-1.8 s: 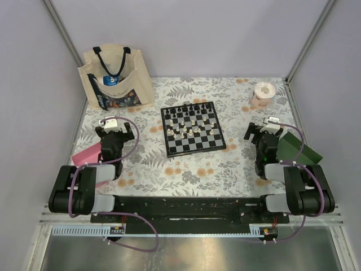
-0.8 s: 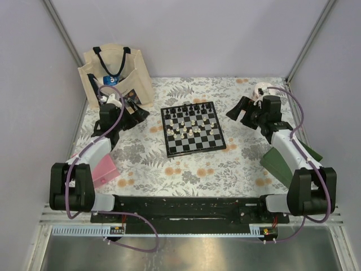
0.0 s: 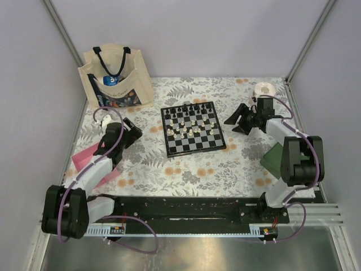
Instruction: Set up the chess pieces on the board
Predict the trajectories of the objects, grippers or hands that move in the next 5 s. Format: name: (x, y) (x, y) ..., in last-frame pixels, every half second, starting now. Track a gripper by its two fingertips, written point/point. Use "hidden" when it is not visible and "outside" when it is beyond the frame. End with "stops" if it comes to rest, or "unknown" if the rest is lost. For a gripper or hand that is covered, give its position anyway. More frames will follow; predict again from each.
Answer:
black and white chessboard: (193, 129) (193, 129) (193, 129) (193, 129) (193, 130) (194, 135) (195, 139) stops
white chess king: (191, 132) (191, 132) (191, 132) (191, 132) (192, 133) (193, 139) (193, 143) stops
white chess pawn: (199, 130) (199, 130) (199, 130) (199, 130) (200, 132) (201, 137) (202, 141) stops
white chess bishop: (212, 132) (212, 132) (212, 132) (212, 132) (212, 133) (214, 138) (214, 142) stops
white chess rook: (212, 125) (212, 125) (212, 125) (212, 124) (213, 126) (215, 130) (215, 134) stops
white chess pawn: (202, 124) (202, 124) (202, 124) (203, 124) (203, 126) (205, 130) (205, 134) stops
robot's left gripper: (126, 140)/(140, 129) (153, 141)/(157, 137) (163, 140)/(165, 138) (165, 140)/(168, 137) (166, 140)/(170, 137) (168, 144)/(172, 142) (167, 151)/(171, 148) (160, 154)/(169, 150) (136, 141)/(152, 135) (115, 137)/(133, 127) (107, 130)/(129, 123)
robot's right gripper: (225, 123)/(233, 129) (226, 127)/(228, 130) (224, 130)/(226, 132) (221, 131)/(223, 134) (220, 131)/(223, 133) (223, 134)/(225, 137) (223, 141)/(226, 144) (222, 141)/(227, 145) (226, 121)/(234, 124) (212, 122)/(229, 123) (197, 110)/(209, 113)

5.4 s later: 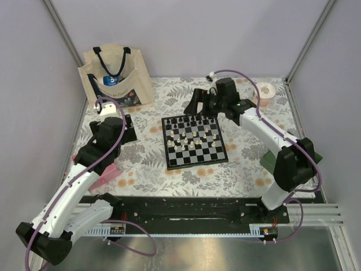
white chess king: (192, 144) (192, 144) (192, 144) (192, 144) (192, 144) (191, 144) (191, 144) (197, 140) (205, 140) (208, 147) (205, 152)
robot's right gripper: (185, 112)/(199, 113) (188, 133)/(197, 131) (189, 143)/(196, 141) (189, 145)/(196, 143) (188, 144)/(194, 142) (188, 144)/(194, 142) (189, 145)/(193, 144) (193, 137)/(193, 137) (206, 136)/(207, 135) (210, 147)/(210, 147) (206, 151)/(207, 151)

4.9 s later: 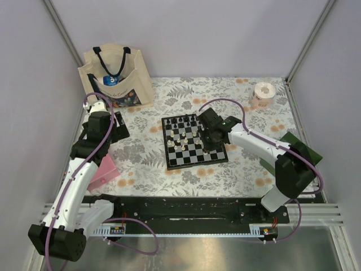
robot's right gripper: (206, 151)/(207, 151) (203, 157)/(204, 156) (202, 156)/(203, 156) (202, 156)/(203, 155) (199, 157)/(204, 155) (196, 151)/(204, 148) (195, 135)/(202, 133) (199, 137)/(205, 136) (200, 140)/(205, 139) (200, 140)/(204, 139) (202, 143)/(203, 143)

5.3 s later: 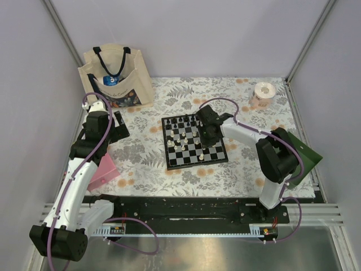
white chess bishop: (213, 144) (213, 144) (213, 144) (213, 144) (213, 144) (213, 144) (213, 144) (213, 144) (214, 147) (211, 152) (209, 155)
robot's right gripper: (204, 147)/(205, 147) (200, 148)/(201, 148) (200, 150)/(200, 150) (197, 151)/(202, 150) (197, 141)/(203, 140) (210, 138)/(218, 137) (211, 143)/(217, 142) (213, 143)/(215, 143) (215, 144)/(216, 144) (211, 152)/(212, 152) (209, 154)/(210, 154)

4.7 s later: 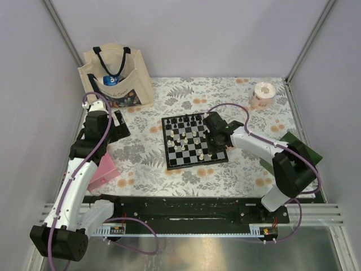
robot's right gripper: (210, 153)/(211, 153) (208, 155)/(209, 154) (207, 155)/(209, 155) (205, 156)/(211, 155) (209, 139)/(216, 138) (210, 132)/(218, 131) (211, 134)/(218, 133) (212, 134)/(217, 134) (212, 134)/(217, 134) (214, 134)/(215, 134) (218, 136)/(219, 136)

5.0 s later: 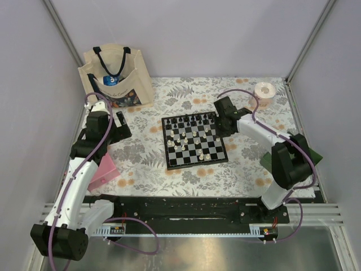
white chess rook: (218, 139) (222, 155) stops
white chess pawn: (204, 136) (204, 136) (204, 136) (204, 136) (204, 136) (204, 136) (204, 136) (204, 136) (207, 135) (213, 138) (218, 146)
robot's right gripper: (218, 137)/(220, 136) (221, 154)/(223, 154) (221, 152)/(223, 152) (220, 152)/(224, 152) (215, 143)/(223, 143) (205, 132)/(213, 131) (202, 136)/(209, 136) (202, 135)/(207, 135) (205, 135)/(205, 135) (214, 137)/(214, 137) (219, 145)/(219, 145)

